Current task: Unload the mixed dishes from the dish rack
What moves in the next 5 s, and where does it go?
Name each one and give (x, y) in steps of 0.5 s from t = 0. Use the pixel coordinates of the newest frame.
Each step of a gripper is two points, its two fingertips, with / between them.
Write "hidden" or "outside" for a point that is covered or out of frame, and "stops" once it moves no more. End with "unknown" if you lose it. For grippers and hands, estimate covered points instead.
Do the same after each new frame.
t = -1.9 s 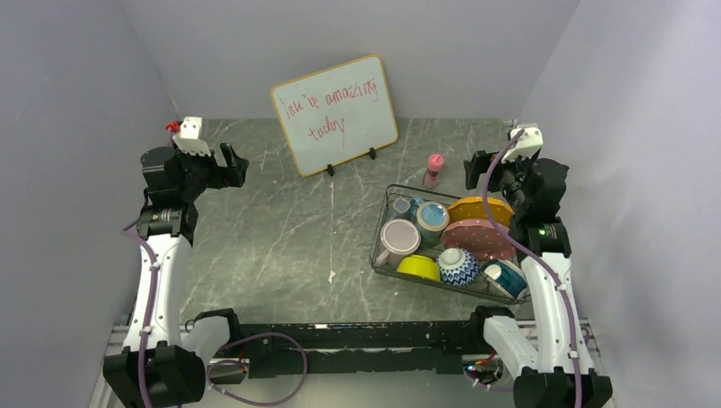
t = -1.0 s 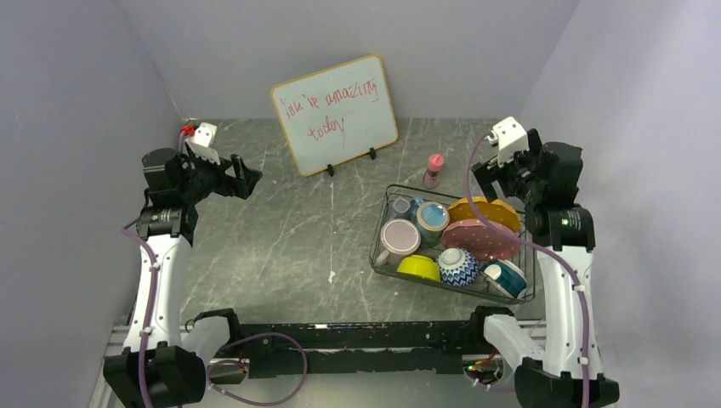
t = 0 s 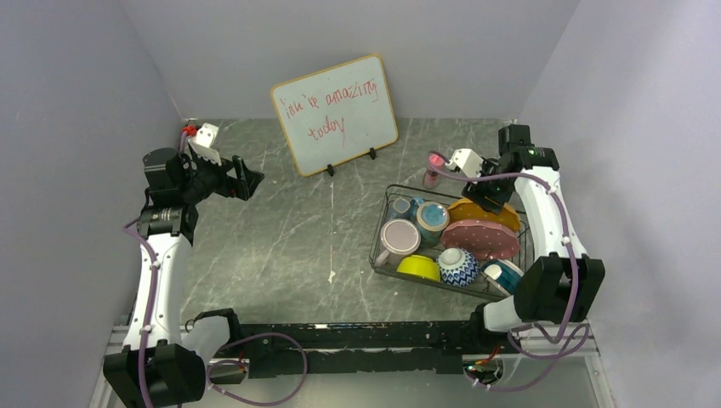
orange polka-dot plate: (483, 218) (484, 218) (487, 214) (476, 201) (440, 177) (404, 153) (382, 160) (370, 167) (363, 177) (361, 185) (312, 182)
robot's left gripper: (235, 164)/(262, 174) (234, 162)/(262, 173) (234, 162)/(262, 173) (235, 163)/(262, 173) (239, 163)/(265, 172) (266, 149)/(285, 163) (287, 155)/(303, 169) (305, 159)/(320, 170) (335, 171)/(344, 177) (337, 172)/(339, 174) (296, 173)/(299, 173)
robot's right gripper: (485, 210)/(493, 192) (483, 212)/(486, 203) (489, 206)/(491, 198) (501, 184)/(504, 176) (497, 151)/(502, 143) (428, 140)/(434, 135) (400, 153)/(404, 149) (392, 160)/(396, 158) (385, 169)/(387, 167) (381, 173)/(388, 166) (391, 173)/(406, 157)

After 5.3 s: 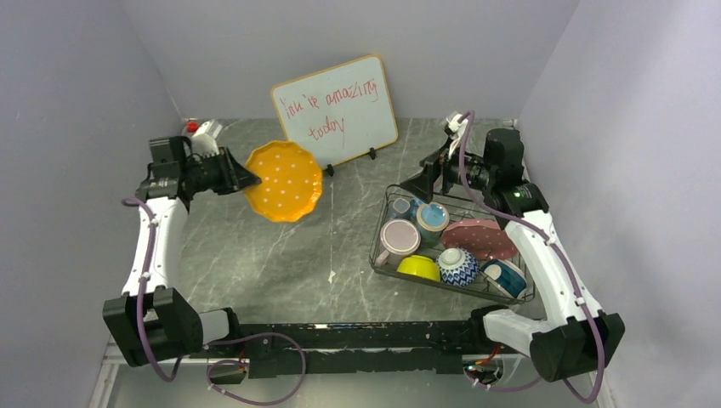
orange polka-dot plate: (283, 180) (236, 192) (233, 182) (240, 176) (240, 180) stops
pink polka-dot plate: (480, 240) (480, 240) (480, 240) (480, 240) (480, 240) (480, 240) (480, 240) (481, 240) (486, 237) (493, 217) (461, 200)
robot's left gripper: (256, 179)/(259, 179) (213, 201)/(216, 198) (210, 188)/(213, 185) (220, 183)/(223, 179) (220, 194)/(226, 186) (217, 197)/(227, 186) (207, 201)/(223, 188) (191, 190)/(213, 177) (190, 176)/(213, 166) (206, 166)/(229, 159) (236, 158)/(256, 157)
robot's right gripper: (401, 183)/(419, 163) (413, 198)/(434, 175) (426, 203)/(449, 182) (454, 207)/(476, 183) (466, 232)/(483, 205) (478, 244)/(490, 216) (481, 248)/(489, 223) (485, 237)/(487, 228) (489, 229)/(491, 221) (500, 206)/(503, 197) (487, 190)/(492, 181)

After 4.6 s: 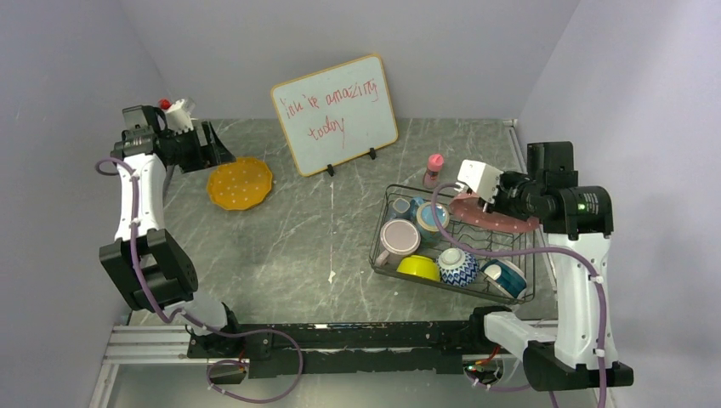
pink polka-dot plate: (495, 214) (453, 196) (411, 178) (389, 185) (382, 192) (356, 178) (290, 163) (232, 165) (233, 179) stops
robot's left gripper: (213, 164)/(234, 158) (250, 154)/(268, 156) (306, 155)/(318, 169) (350, 166)/(356, 181) (359, 176)/(359, 178) (337, 174)/(338, 174) (256, 153)/(258, 151) (207, 173)/(209, 170) (209, 185)/(211, 182) (215, 183)/(218, 180) (215, 190)/(222, 182)
robot's right gripper: (501, 203)/(505, 194) (475, 182)/(481, 174) (431, 171)/(436, 167) (406, 178)/(409, 174) (401, 182)/(404, 179) (397, 185)/(407, 172) (406, 191)/(422, 170) (415, 205)/(435, 181) (417, 209)/(438, 185) stops

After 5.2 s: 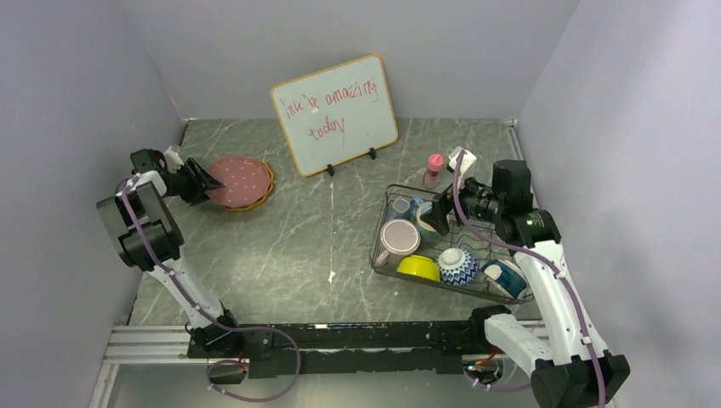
robot's left gripper: (214, 195)/(223, 185) (204, 194)/(219, 183) (207, 198)/(225, 191) (209, 199)/(229, 196) (209, 199)/(230, 197) (213, 202)/(235, 200) (211, 196)/(233, 195) (218, 196)/(224, 195) (223, 195)/(223, 195) (219, 193)/(237, 191) (216, 179)/(243, 176)
robot's right gripper: (421, 216)/(442, 194) (428, 223)/(450, 202) (430, 227)/(453, 206) (430, 231)/(452, 210) (430, 234)/(452, 213) (430, 236)/(452, 215) (430, 239)/(451, 217) (430, 240)/(451, 219) (429, 241)/(450, 220) (431, 237)/(452, 215) (427, 228)/(447, 206)

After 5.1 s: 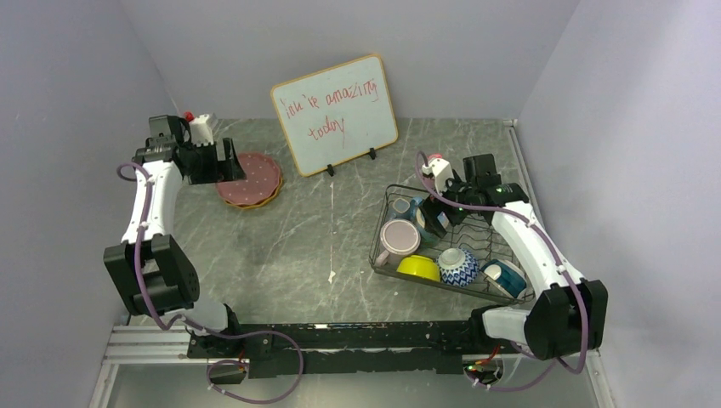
light blue butterfly mug: (431, 222) (431, 222) (431, 222) (431, 222) (436, 216) (436, 204) (423, 189) (404, 174) (398, 162) (394, 163) (391, 164)
robot's left gripper: (218, 179)/(245, 176) (225, 178)/(250, 175) (226, 178)/(251, 176) (226, 178)/(251, 176) (225, 174)/(250, 172) (240, 165)/(262, 166) (282, 156)/(297, 159) (338, 159)/(347, 167) (356, 165)/(363, 174) (367, 156)/(372, 169) (369, 158)/(373, 169)
robot's right gripper: (425, 228)/(445, 207) (421, 229)/(440, 208) (420, 230)/(438, 209) (422, 229)/(440, 209) (428, 227)/(448, 205) (427, 209)/(452, 191) (420, 181)/(445, 176) (409, 157)/(421, 167) (409, 143)/(410, 161) (404, 145)/(402, 164) (402, 147)/(400, 166)

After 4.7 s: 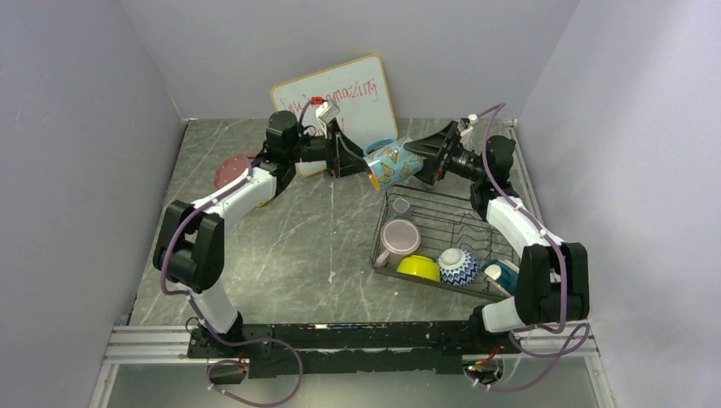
light blue butterfly mug: (393, 163) (389, 164) (386, 165) (382, 167) (370, 163) (341, 158) (274, 192) (234, 212) (217, 219) stops
robot's left gripper: (368, 156)/(372, 167) (372, 163)/(375, 172) (376, 168)/(377, 169) (372, 170)/(372, 170) (359, 166)/(359, 166) (332, 159)/(332, 159) (263, 185)/(264, 186) (209, 217)/(210, 218) (199, 216)/(200, 216) (197, 215)/(199, 216) (190, 212)/(205, 217)
robot's right gripper: (403, 146)/(401, 165) (400, 153)/(397, 172) (398, 152)/(395, 168) (397, 155)/(394, 170) (406, 151)/(403, 169) (419, 140)/(424, 152) (423, 167)/(440, 163) (427, 185)/(446, 174) (428, 188)/(448, 176) stops

